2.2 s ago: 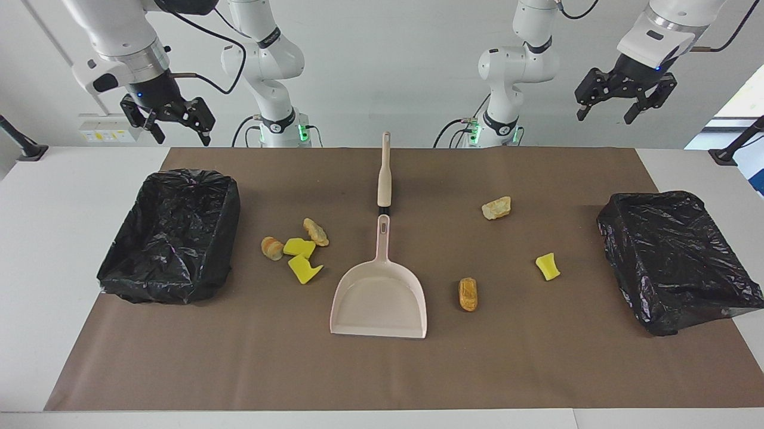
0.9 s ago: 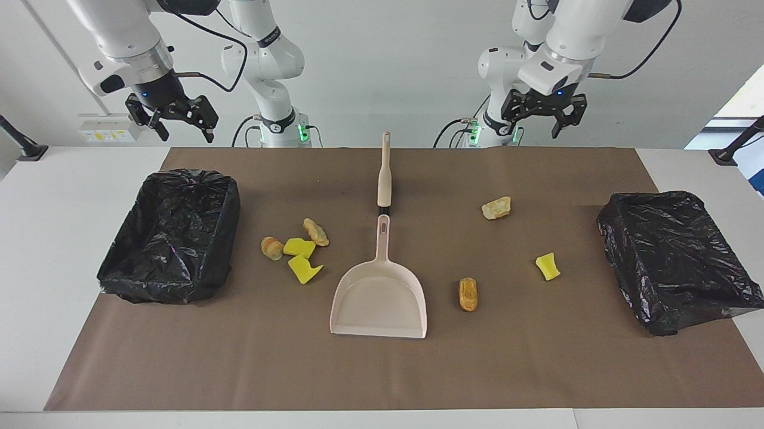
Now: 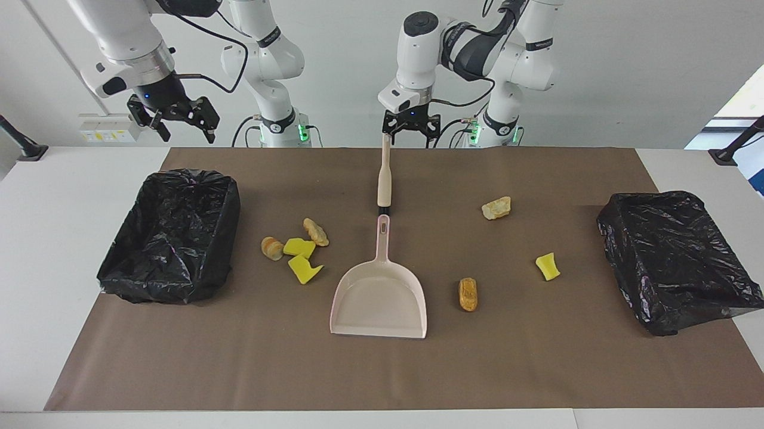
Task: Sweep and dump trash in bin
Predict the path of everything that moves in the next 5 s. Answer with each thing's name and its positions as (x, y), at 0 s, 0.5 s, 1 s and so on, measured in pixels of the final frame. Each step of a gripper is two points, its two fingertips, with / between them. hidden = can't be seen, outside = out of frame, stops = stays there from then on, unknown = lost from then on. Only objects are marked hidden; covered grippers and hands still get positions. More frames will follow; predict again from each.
pink dustpan: (380, 293) (380, 293) (380, 293) (380, 293) (380, 293) (380, 293) (380, 293) (380, 293) (384, 292) (377, 275) (369, 247)
beige hand brush: (384, 179) (384, 179) (384, 179) (387, 179) (405, 181) (461, 189) (516, 185) (529, 179) (504, 184) (500, 203) (529, 222)
pale striped bread piece: (497, 209) (497, 209) (497, 209) (497, 209) (497, 209) (497, 209) (497, 209) (497, 209) (491, 214) (486, 223) (485, 227)
robot's left gripper: (394, 143)/(425, 147) (369, 151)/(397, 154) (369, 157)/(396, 159) (378, 159)/(392, 160) (396, 155)/(403, 155) (447, 165)/(455, 163) (500, 163)/(507, 159) (507, 162)/(513, 157) (476, 168)/(482, 163) (471, 193)/(476, 188) (515, 202)/(523, 198)
robot's right gripper: (170, 139)/(211, 141) (196, 142)/(237, 146) (241, 169)/(280, 176) (301, 199)/(337, 208) (344, 215)/(379, 222) (359, 227)/(392, 234) (364, 235)/(397, 241) (367, 236)/(394, 241) (378, 238)/(390, 238) (360, 223)/(372, 220) (326, 200)/(336, 194)

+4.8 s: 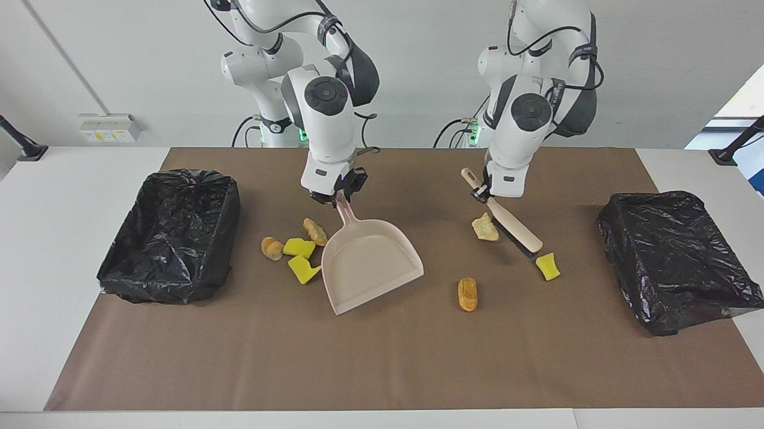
pink dustpan: (366, 257) (372, 235) (383, 238) (392, 236) (391, 233) (389, 231) (387, 230) stops
beige hand brush: (506, 217) (555, 229) (555, 240) (530, 231) (506, 210) (491, 203) (478, 217) (437, 219) (419, 212) (457, 229) (498, 276)
pale striped bread piece: (485, 228) (486, 226) (489, 226) (487, 224) (477, 221) (469, 221) (463, 227) (419, 224) (392, 211) stops
yellow sponge piece: (548, 266) (548, 266) (551, 266) (515, 260) (474, 248) (453, 244) (450, 247) (420, 248) (390, 236) stops
robot's left gripper: (483, 201)/(490, 196) (539, 205)/(547, 203) (544, 217)/(552, 215) (494, 211)/(503, 211) (472, 193)/(481, 193) (482, 168)/(490, 165) (461, 198)/(469, 195) (436, 195)/(444, 197) (418, 185)/(425, 187) (466, 198)/(475, 201) (514, 243)/(523, 247)
robot's right gripper: (335, 206)/(347, 201) (323, 202)/(331, 194) (332, 214)/(337, 205) (344, 217)/(349, 209) (341, 209)/(346, 201) (338, 209)/(343, 201) (336, 210)/(340, 202) stops

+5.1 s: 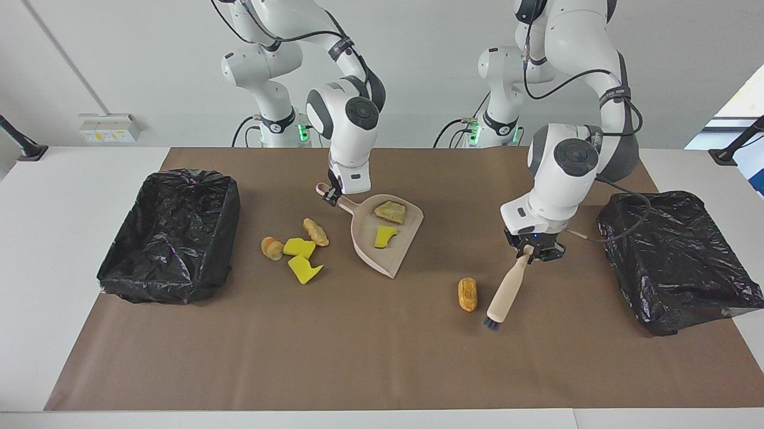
pink dustpan: (382, 230) (382, 230) (382, 230) (382, 230) (381, 230) (378, 231) (375, 236) (356, 247) (296, 246) (205, 218) (132, 196)
beige hand brush: (509, 287) (486, 283) (445, 252) (416, 228) (414, 228) (432, 231) (448, 217) (437, 184) (411, 167) (405, 166) (403, 167)
pale striped bread piece: (390, 212) (390, 212) (389, 212) (386, 212) (383, 213) (383, 213) (382, 219) (364, 228) (308, 224) (221, 194) (151, 175)
yellow sponge piece: (386, 236) (386, 236) (385, 236) (382, 236) (379, 236) (377, 237) (374, 243) (355, 255) (294, 254) (201, 227) (127, 205)
orange-brown bread loaf: (468, 293) (457, 282) (429, 252) (403, 226) (398, 226) (399, 230) (397, 237) (379, 248) (322, 246) (230, 218) (155, 199)
robot's left gripper: (520, 257)/(529, 262) (507, 262)/(515, 267) (457, 224)/(463, 229) (429, 202)/(435, 206) (421, 200)/(428, 204) (434, 205)/(442, 207) (445, 189)/(454, 190) (426, 158)/(433, 157) (397, 145)/(405, 145) (397, 149)/(405, 148) (395, 151)/(405, 150)
robot's right gripper: (332, 204)/(338, 197) (332, 204)/(338, 196) (332, 204)/(338, 196) (332, 204)/(338, 196) (332, 204)/(337, 197) (328, 206)/(333, 198) (326, 211)/(332, 203) (310, 217)/(317, 209) (245, 218)/(254, 209) (151, 187)/(162, 177) (58, 149)/(71, 141)

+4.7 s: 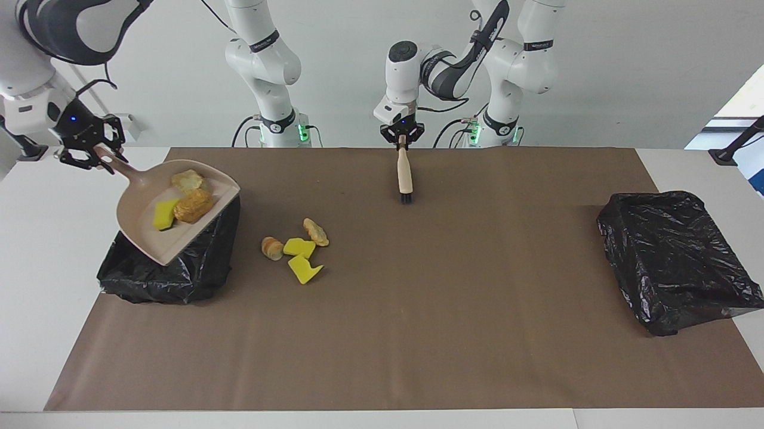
pink dustpan: (171, 204) (108, 190) (105, 193) (104, 193) (111, 191) (154, 206) (243, 230) (348, 255) (404, 264) (413, 275) (413, 279)
pale striped bread piece: (187, 181) (128, 171) (138, 179) (186, 206) (196, 211) hidden (196, 211) stops
yellow sponge piece: (165, 213) (103, 200) (112, 208) (145, 222) (152, 224) hidden (152, 224) stops
orange-brown bread loaf: (193, 205) (131, 196) (140, 204) (169, 227) (174, 231) hidden (174, 231) stops
robot's left gripper: (397, 149)/(404, 149) (392, 153)/(411, 152) (411, 149)/(445, 153) (487, 152)/(529, 156) (518, 140)/(561, 147) (527, 142)/(570, 149) (528, 147)/(571, 154) (527, 147)/(570, 154) (527, 146)/(570, 153) (529, 147)/(572, 154) (535, 146)/(578, 153)
robot's right gripper: (113, 172)/(125, 163) (38, 146)/(52, 138) (37, 154)/(49, 146) (36, 155)/(47, 146) (21, 142)/(33, 133) (88, 155)/(102, 148) (215, 166)/(230, 162) (336, 194)/(349, 194) (406, 208)/(417, 209) (408, 222)/(419, 222) (400, 222)/(423, 223)

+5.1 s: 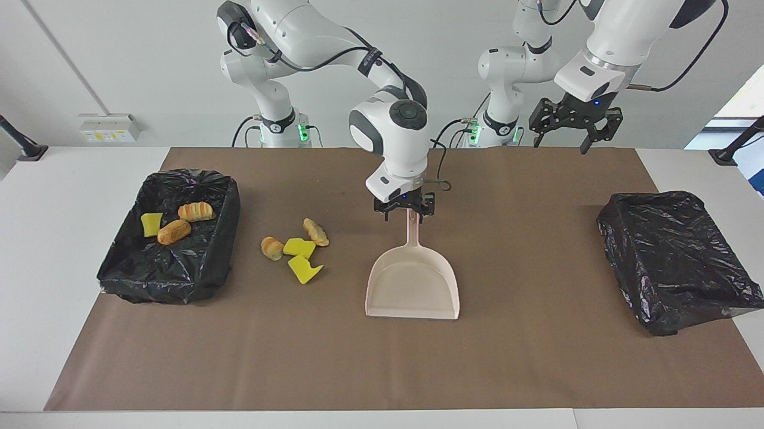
pink dustpan: (413, 279) (413, 279) (413, 279) (413, 279) (413, 279) (405, 280) (408, 282) (416, 278) (413, 267) (416, 252) (413, 234)
beige hand brush: hidden (403, 168) (403, 168) (403, 168) (403, 168) (403, 168) (398, 167) (387, 163) (346, 161) (295, 205) (272, 234)
robot's left gripper: (538, 145)/(581, 151) (534, 151)/(578, 157) (452, 197)/(491, 205) (397, 226)/(431, 235) (399, 233)/(431, 240) (404, 239)/(419, 242) (408, 241)/(419, 244) (430, 238)/(441, 242) (438, 230)/(447, 237) (448, 224)/(454, 233) (445, 210)/(449, 218)
robot's right gripper: (390, 219)/(419, 221) (377, 153)/(412, 155) (385, 126)/(416, 127) (384, 138)/(412, 139) (388, 143)/(415, 144) (391, 147)/(408, 148) (397, 149)/(404, 149) (390, 141)/(398, 142) (346, 135)/(354, 136) (291, 175)/(300, 176) (258, 209)/(267, 208)

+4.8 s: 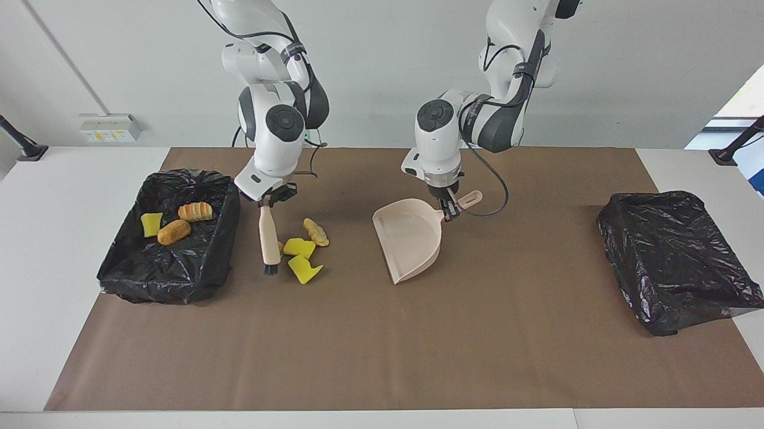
pink dustpan: (412, 236) (414, 231) (418, 231) (421, 229) (422, 226) (419, 220) (418, 218) (421, 220) (424, 224) stops
beige hand brush: (269, 232) (278, 237) (315, 227) (330, 220) (303, 221) (348, 213) (374, 202) (357, 205) (343, 229) (365, 217) (385, 205)
small striped croissant: (272, 248) (272, 248) (314, 238) (345, 231) (345, 231) (369, 227) (394, 222) (403, 223) (407, 226) (415, 226) (426, 224)
tan oblong pastry: (315, 231) (315, 231) (344, 222) (366, 214) (366, 214) (379, 212) (401, 209) (412, 208) (414, 212) (418, 210) (420, 208)
yellow sponge piece: (300, 248) (300, 248) (339, 240) (369, 235) (369, 235) (385, 240) (401, 242) (408, 242) (414, 246) (420, 246) (426, 245)
yellow sponge piece: (304, 269) (304, 269) (341, 261) (369, 255) (369, 255) (373, 257) (377, 256) (378, 257) (381, 249) (394, 236) (408, 229)
robot's left gripper: (444, 212)/(448, 221) (446, 209)/(451, 218) (452, 210)/(456, 218) (453, 209)/(458, 218) (455, 207)/(459, 216) (452, 203)/(456, 211) (450, 202)/(453, 211) (453, 204)/(456, 213) (457, 206)/(461, 214) stops
robot's right gripper: (261, 204)/(271, 204) (268, 212)/(277, 212) (315, 202)/(323, 201) (326, 195)/(335, 194) (297, 195)/(306, 195) (341, 193)/(349, 192) (374, 179)/(382, 178) (350, 181)/(358, 180) (330, 206)/(339, 204) (350, 205)/(358, 202) (375, 178)/(383, 176)

